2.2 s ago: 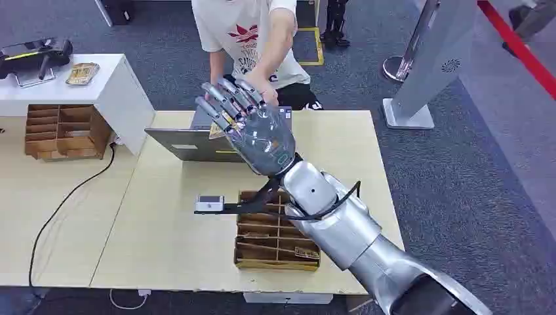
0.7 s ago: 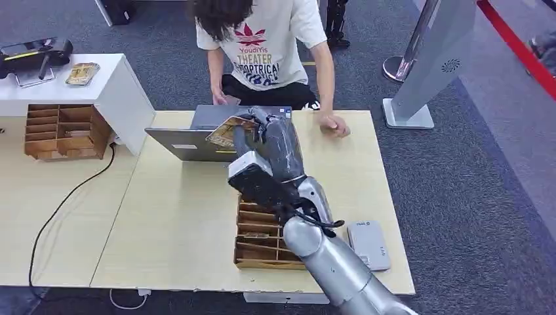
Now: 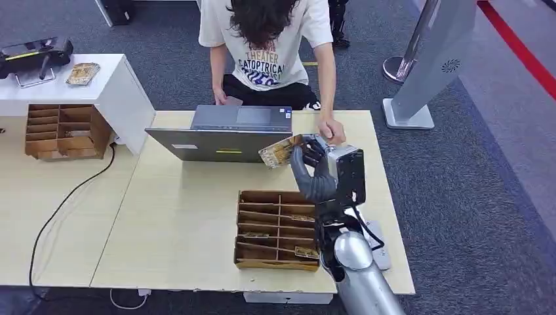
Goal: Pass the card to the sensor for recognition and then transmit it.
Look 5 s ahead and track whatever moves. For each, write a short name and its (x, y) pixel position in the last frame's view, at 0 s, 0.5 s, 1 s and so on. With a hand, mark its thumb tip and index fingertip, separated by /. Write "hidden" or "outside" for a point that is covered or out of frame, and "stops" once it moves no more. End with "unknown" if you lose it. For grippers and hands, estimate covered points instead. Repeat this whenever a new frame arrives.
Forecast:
yellow-brown printed card: (281, 151) (307, 168) (318, 184) (321, 191) (330, 196) (341, 197) (350, 195) (353, 197) (354, 199) (363, 204) (376, 206)
robot hand: (297, 150)/(301, 138) (321, 166)/(324, 155) (330, 181)/(334, 171) (333, 187)/(337, 178) (343, 192)/(348, 183) (353, 194)/(358, 184) (361, 193)/(367, 184) (363, 195)/(369, 186) (365, 198)/(370, 188) (374, 204)/(381, 195) (386, 206)/(392, 197)
human hand on the left: (227, 99)/(225, 106) (229, 101)/(226, 107) (230, 101)/(227, 107) (230, 101)/(227, 107) (228, 101)/(226, 107) (229, 102)/(226, 107) (229, 102)/(227, 107) (231, 100)/(228, 106) (233, 97)/(228, 105) (242, 94)/(235, 104) (243, 95)/(235, 105)
human hand on the right: (321, 133)/(330, 138) (320, 133)/(328, 140) (320, 134)/(328, 141) (320, 134)/(328, 142) (320, 134)/(328, 142) (320, 134)/(328, 142) (320, 134)/(328, 142) (305, 112)/(311, 119) (287, 85)/(291, 91) (248, 98)/(255, 105) (247, 98)/(255, 105)

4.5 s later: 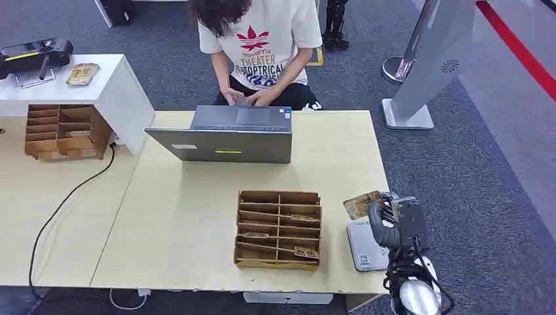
yellow-brown printed card: (363, 204) (376, 206) (388, 208) (367, 216) (358, 218) (354, 219) (367, 219) (381, 217) (379, 220) (376, 222) (373, 224)
robot hand: (374, 204)/(381, 195) (386, 206)/(392, 197) (398, 208)/(403, 199) (376, 215)/(380, 205) (367, 217)/(370, 207) (363, 218)/(364, 207) (374, 218)/(376, 208) (388, 218)/(391, 207) (386, 221)/(389, 211) (383, 223)/(386, 214) (379, 224)/(382, 215)

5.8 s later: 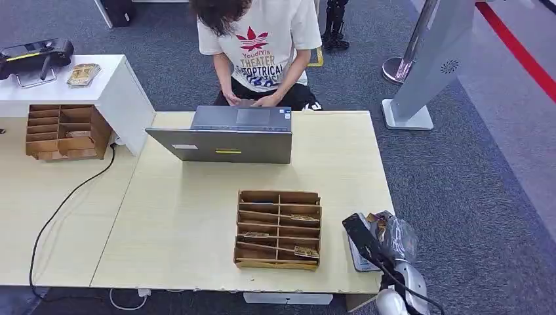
yellow-brown printed card: (367, 225) (367, 226) (367, 226) (367, 227) (368, 227) (368, 229) (369, 230) (370, 231) (370, 232) (371, 233) (374, 235)
robot hand: (374, 225)/(376, 216) (374, 226)/(376, 216) (374, 226)/(376, 217) (374, 227)/(376, 217) (374, 227)/(376, 218) (374, 229)/(377, 220) (375, 230)/(378, 221) (376, 231)/(378, 222) (377, 232)/(379, 223) (378, 233)/(380, 224) (380, 235)/(383, 226)
human hand on the right: (253, 104)/(261, 108) (254, 104)/(261, 108) (255, 104)/(262, 108) (266, 96)/(271, 102) (282, 88)/(286, 98) (293, 103)/(298, 112) (303, 118)/(310, 127) (307, 124)/(314, 132) stops

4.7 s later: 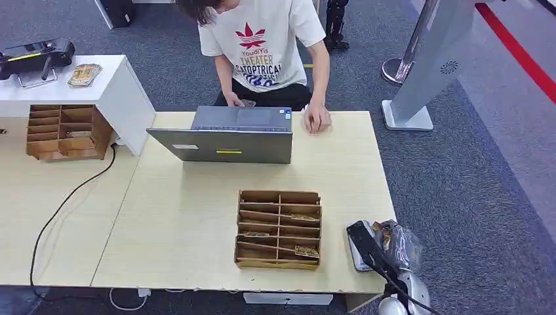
yellow-brown printed card: (371, 233) (375, 236) (380, 239) (384, 238) (389, 232) (385, 218) (342, 195) (296, 155) (264, 117) (280, 87) (300, 98)
robot hand: (378, 233)/(381, 225) (382, 236)/(385, 227) (386, 239)/(388, 230) (391, 238)/(395, 229) (398, 232)/(402, 223) (396, 218)/(398, 210) (357, 195)/(355, 185) (303, 152)/(304, 141) (262, 117)/(261, 104) (253, 135)/(256, 77) (255, 169)/(272, 101)
human hand on the right: (307, 124)/(314, 131) (307, 124)/(314, 131) (307, 124)/(314, 131) (307, 124)/(314, 131) (307, 123)/(314, 131) (305, 120)/(312, 127) (293, 104)/(302, 112) (276, 89)/(289, 105) (268, 102)/(276, 110) (287, 87)/(291, 95) (302, 99)/(308, 106)

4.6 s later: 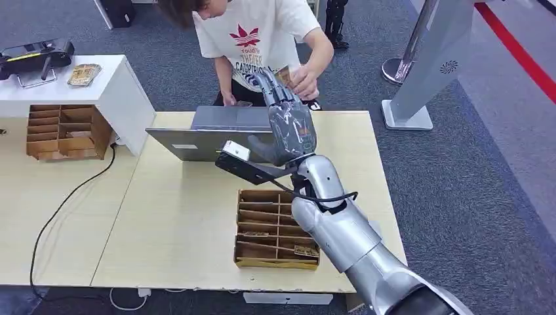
yellow-brown printed card: (285, 80) (304, 103) (323, 126) (326, 132) (325, 133) (325, 134) (326, 134) (328, 130) (329, 124) (326, 126) (317, 133)
robot hand: (251, 139)/(256, 70) (256, 176)/(276, 108) (261, 213)/(296, 146) (270, 219)/(286, 184) (278, 218)/(272, 213) (282, 218)/(280, 210) (285, 218)/(286, 208) (287, 219)/(288, 206) (290, 219)/(290, 204) (291, 221)/(292, 207) (293, 222)/(293, 211)
human hand on the right: (291, 84)/(295, 91) (304, 103)/(311, 110) (318, 123)/(328, 128) (321, 127)/(331, 132) (321, 128)/(330, 132) (321, 128)/(330, 133) (321, 129)/(331, 132) (322, 128)/(332, 127) (322, 126)/(332, 124) (321, 126)/(330, 125) (318, 128)/(328, 131)

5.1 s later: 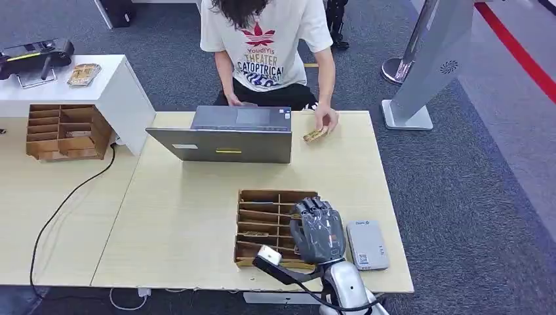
yellow-brown printed card: (315, 135) (310, 139) (309, 132) (307, 124) (307, 120) (315, 126) (322, 132) (328, 135) stops
yellow-brown printed card: (303, 218) (305, 218) (306, 217) (308, 215) (310, 211) (314, 201) (317, 190) (319, 176) (295, 133) (282, 101) (299, 100)
robot hand: (294, 222)/(294, 211) (301, 225)/(302, 214) (303, 222)/(304, 212) (305, 219)/(307, 209) (307, 215)/(310, 205) (315, 205)/(319, 195) (323, 195)/(328, 186) (325, 181)/(332, 172) (301, 139)/(307, 128) (267, 134)/(271, 100) (241, 149)/(260, 91)
human hand on the right: (318, 129)/(328, 132) (314, 134)/(326, 137) (310, 127)/(318, 131) (305, 119)/(310, 125) (303, 114)/(305, 122) (308, 119)/(311, 130) (313, 123)/(317, 138) (312, 131)/(321, 140) (291, 109)/(288, 136) (277, 91)/(276, 107) (295, 95)/(300, 100)

